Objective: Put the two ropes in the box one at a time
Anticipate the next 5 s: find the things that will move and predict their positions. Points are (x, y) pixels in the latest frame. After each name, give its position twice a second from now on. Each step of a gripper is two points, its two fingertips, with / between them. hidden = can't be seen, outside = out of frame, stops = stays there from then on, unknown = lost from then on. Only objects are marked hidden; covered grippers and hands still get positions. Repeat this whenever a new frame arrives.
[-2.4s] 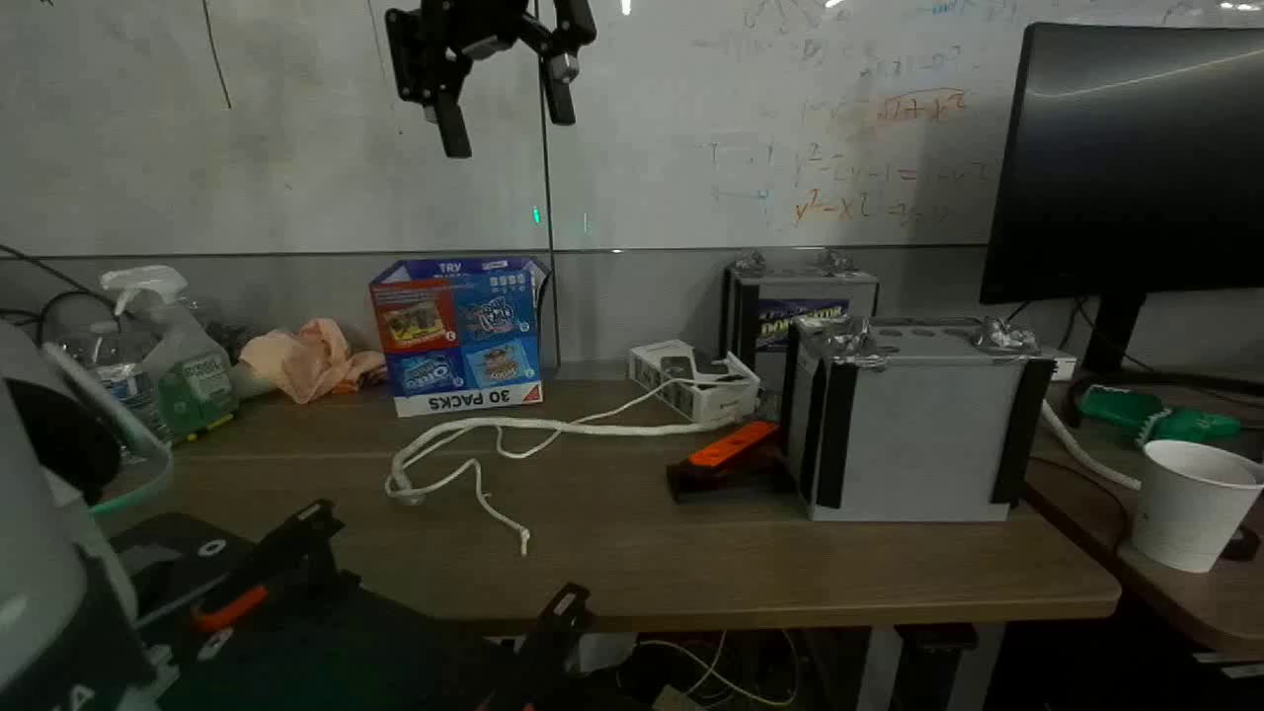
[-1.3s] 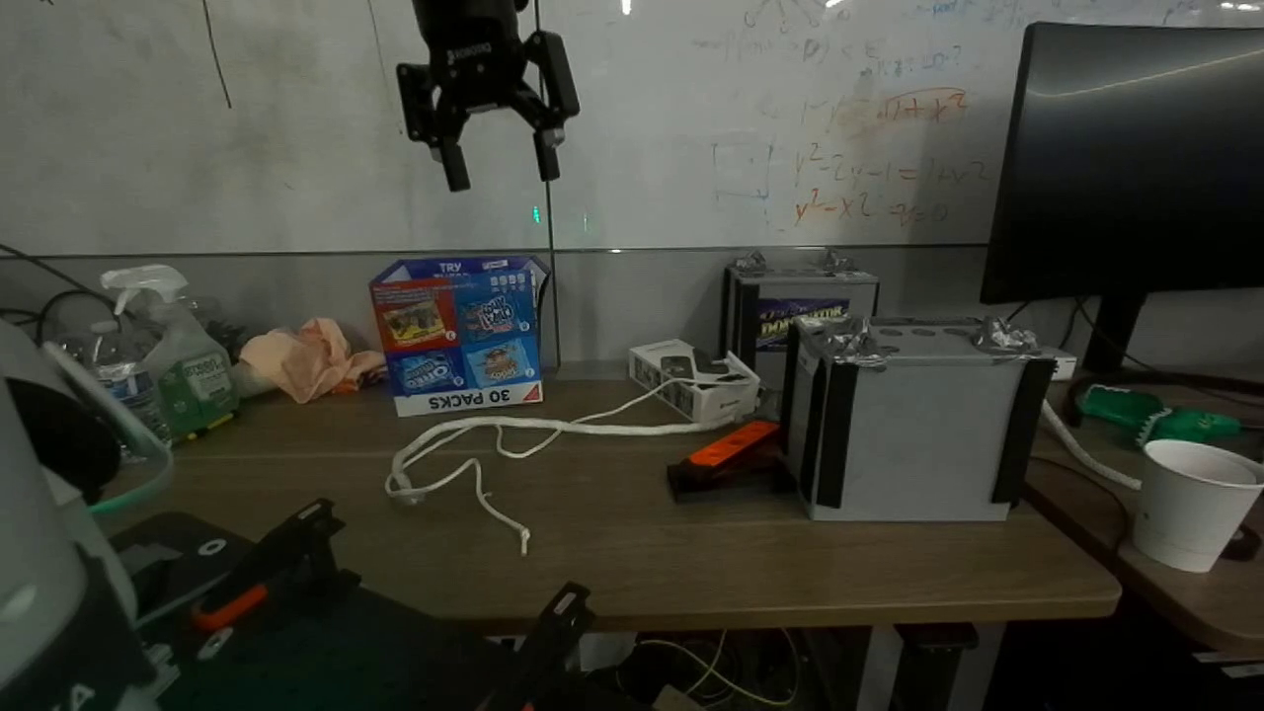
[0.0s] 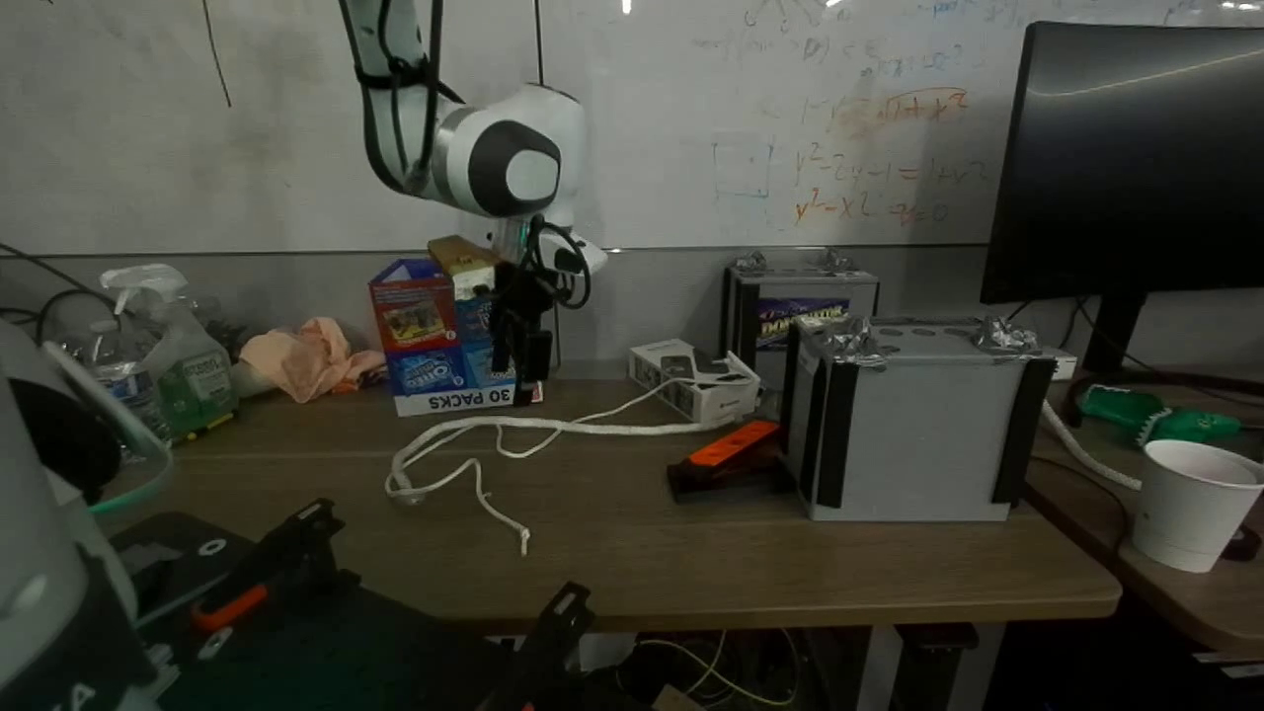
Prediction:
gripper: (522, 405)/(499, 375) (491, 457)/(475, 424) (497, 474)/(479, 441) (520, 465)/(501, 435) (526, 465)/(509, 436) (541, 475)/(524, 446) (543, 479)/(526, 450) (540, 477)/(522, 449) (537, 470)/(524, 451) (529, 460)/(528, 458) (504, 410)/(502, 408)

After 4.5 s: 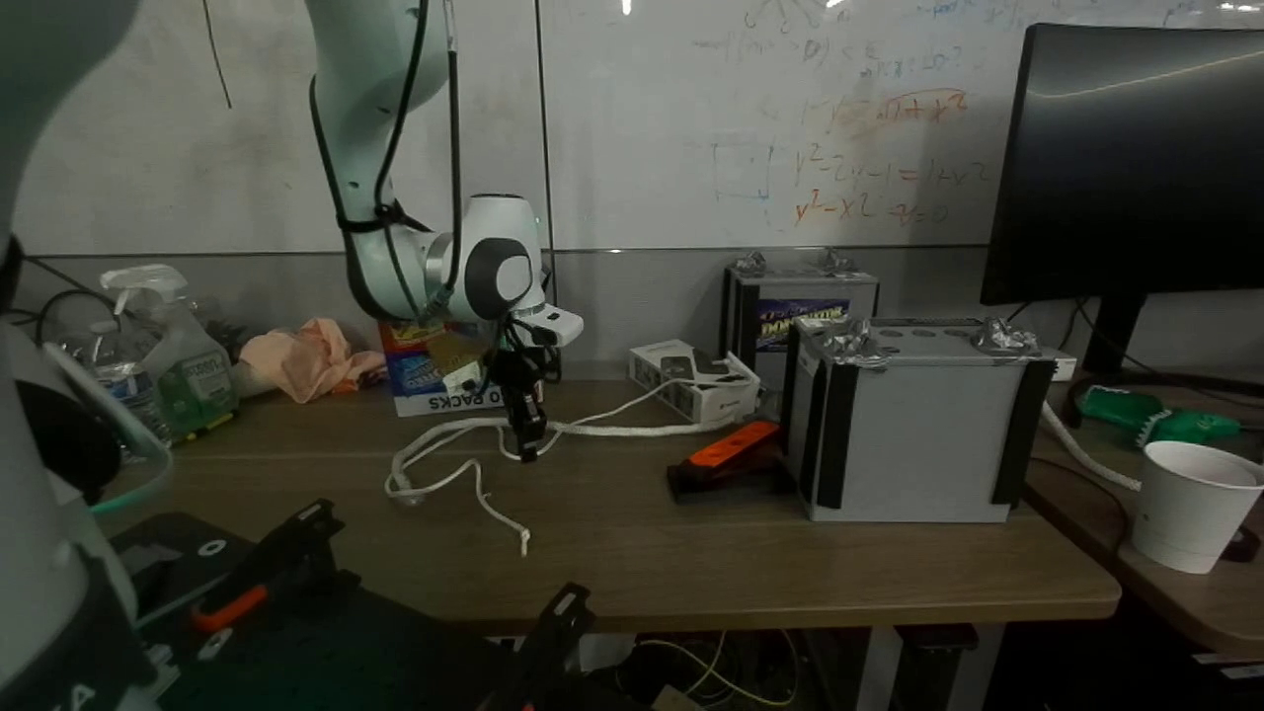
thin white rope: (506, 450) (503, 434) (493, 394) (464, 296) (371, 174) (362, 157) (367, 155) (371, 154) (349, 145) (336, 138) (387, 150)
gripper: (529, 460)/(527, 458) (502, 402)/(499, 400) (457, 260)/(455, 258) (415, 83)/(413, 81) outside outside outside outside outside outside outside

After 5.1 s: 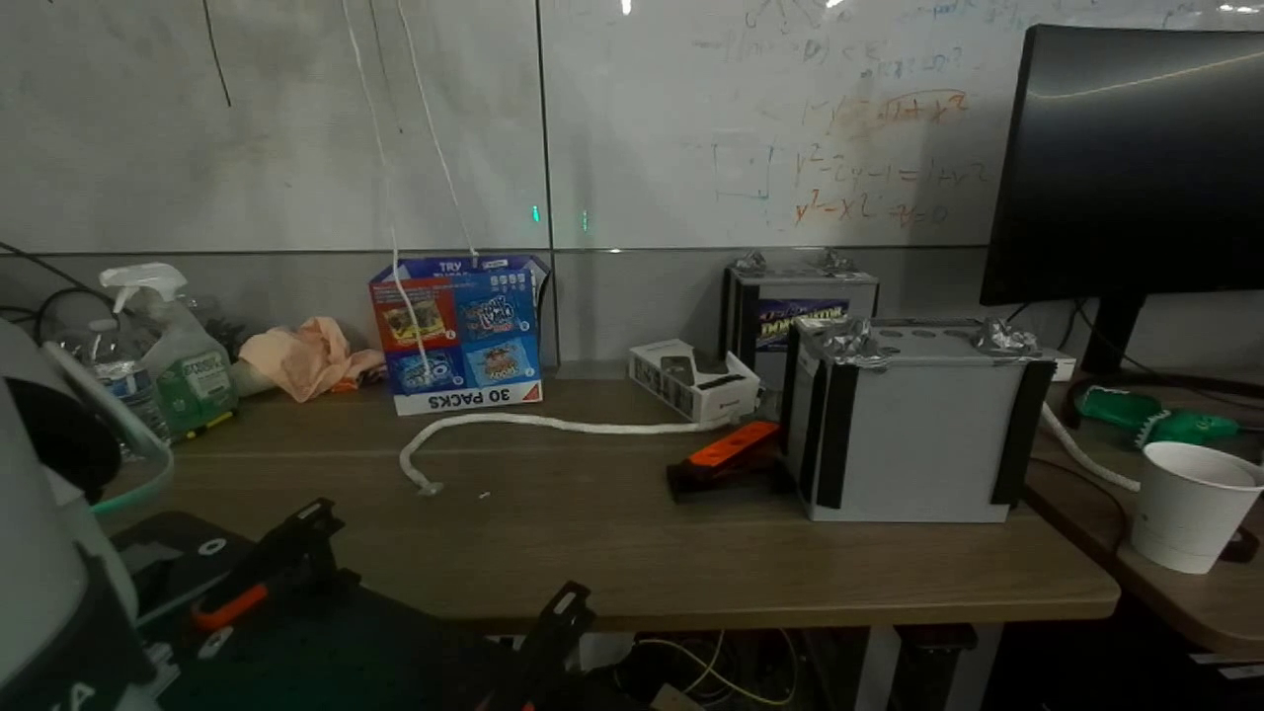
thin white rope: (407, 154) (400, 169) (410, 197) (409, 225) (399, 257) (405, 260) (414, 270) (414, 284) (410, 297) (399, 328) (397, 328)
gripper: outside outside outside (395, 100)/(394, 97) (402, 153)/(401, 151) (409, 153)/(408, 151) (424, 177)/(422, 175) (419, 199)/(417, 197) (423, 209)/(420, 204) (462, 190)/(449, 178) (495, 175)/(487, 162)

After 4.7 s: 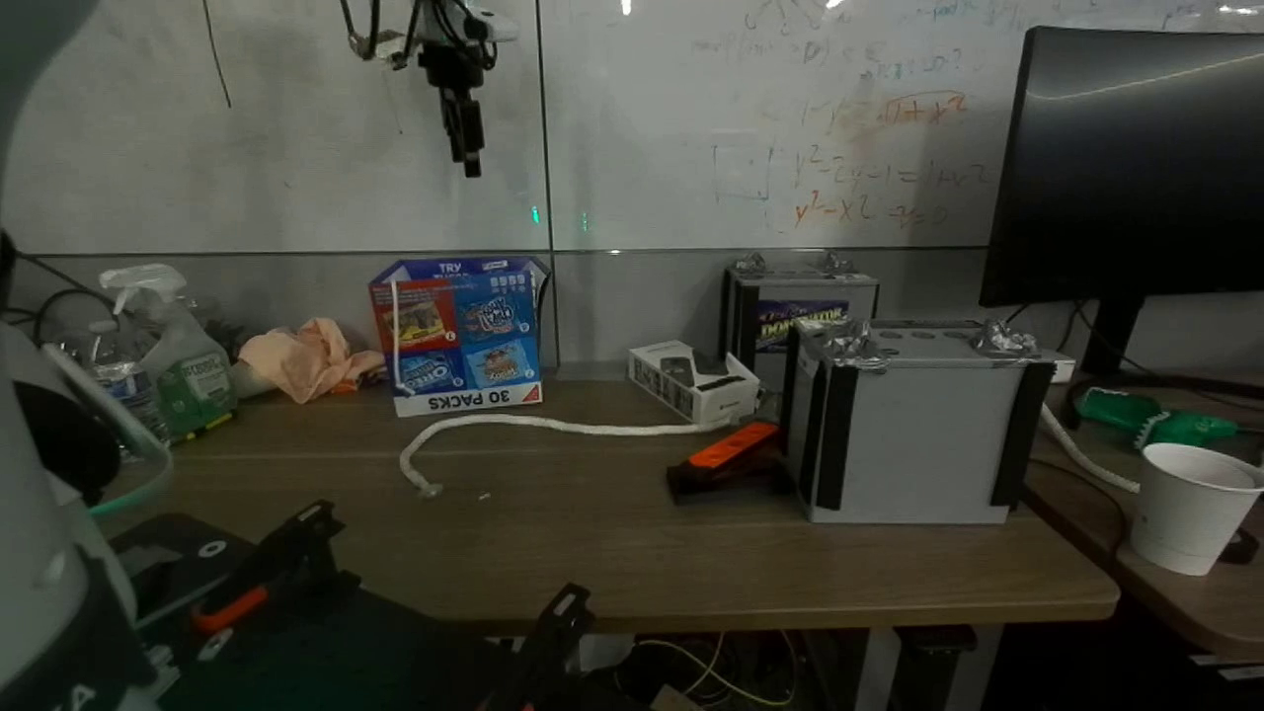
gripper: (476, 174)/(463, 160) (501, 196)/(495, 181) (513, 271)/(511, 250) (521, 343)/(522, 317) (520, 397)/(521, 368) (520, 423)/(521, 395) (557, 424)/(559, 396) (573, 432)/(577, 405) (578, 442)/(583, 415) (579, 445)/(583, 421) (581, 437)/(582, 429)

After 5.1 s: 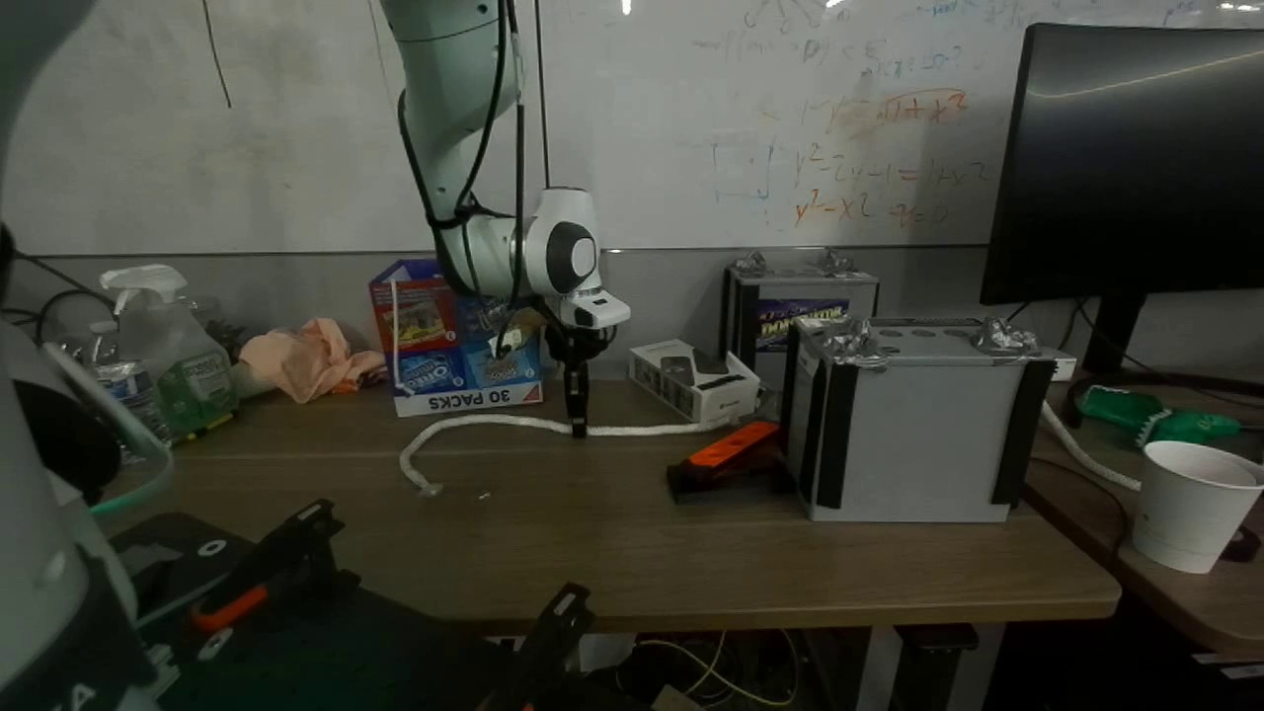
thick white rope: (541, 429) (520, 406) (508, 346) (486, 216) (417, 90) (419, 85) (433, 98) (445, 116) (442, 154) (416, 193) (396, 227)
gripper: (581, 437)/(581, 431) (563, 399)/(562, 397) (524, 288)/(523, 286) (484, 140)/(484, 137) outside outside outside (439, 39)/(438, 34) (443, 78)/(442, 74) (403, 133)/(402, 130) (362, 185)/(359, 181)

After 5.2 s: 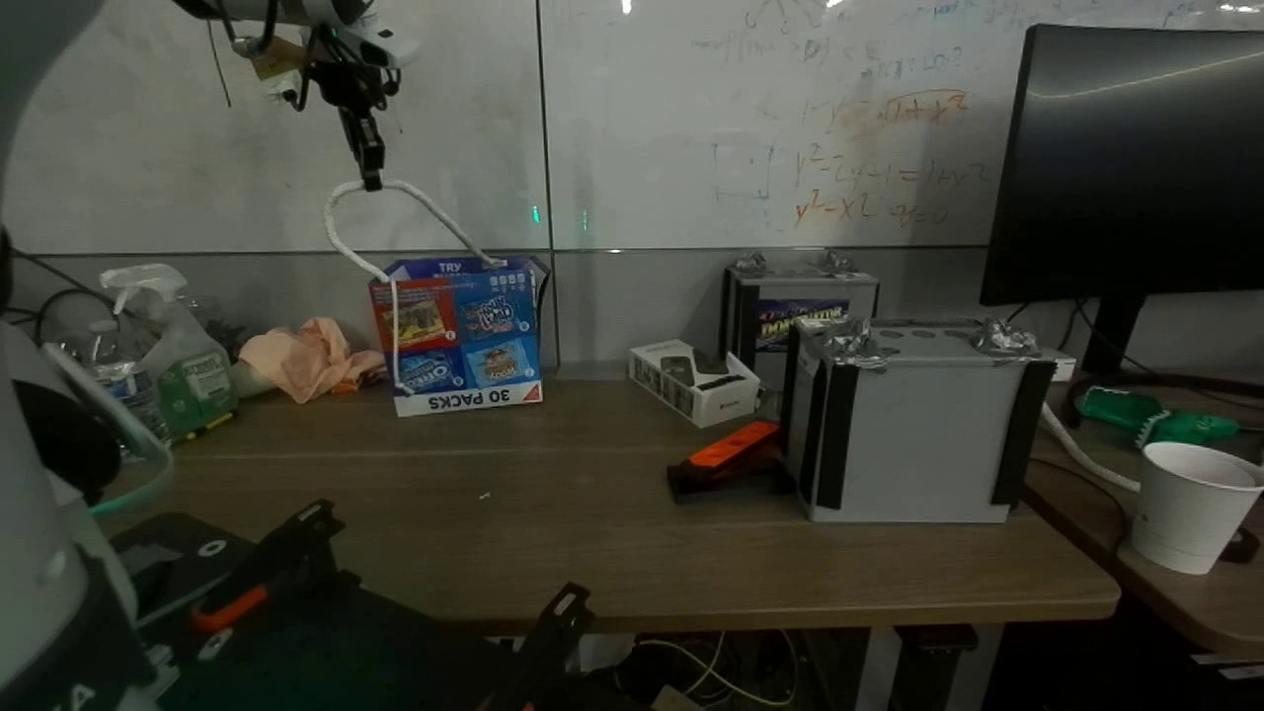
thick white rope: (401, 235) (444, 251) hidden hidden hidden hidden hidden hidden hidden hidden hidden
gripper: (374, 189)/(372, 186) (438, 208)/(436, 205) (443, 246)/(433, 234) (371, 254)/(349, 245) (366, 313)/(319, 310) (423, 316)/(364, 317) (434, 329)/(373, 326) (432, 339)/(370, 337) (439, 344)/(379, 342) (442, 348)/(382, 346) (439, 351)/(388, 350)

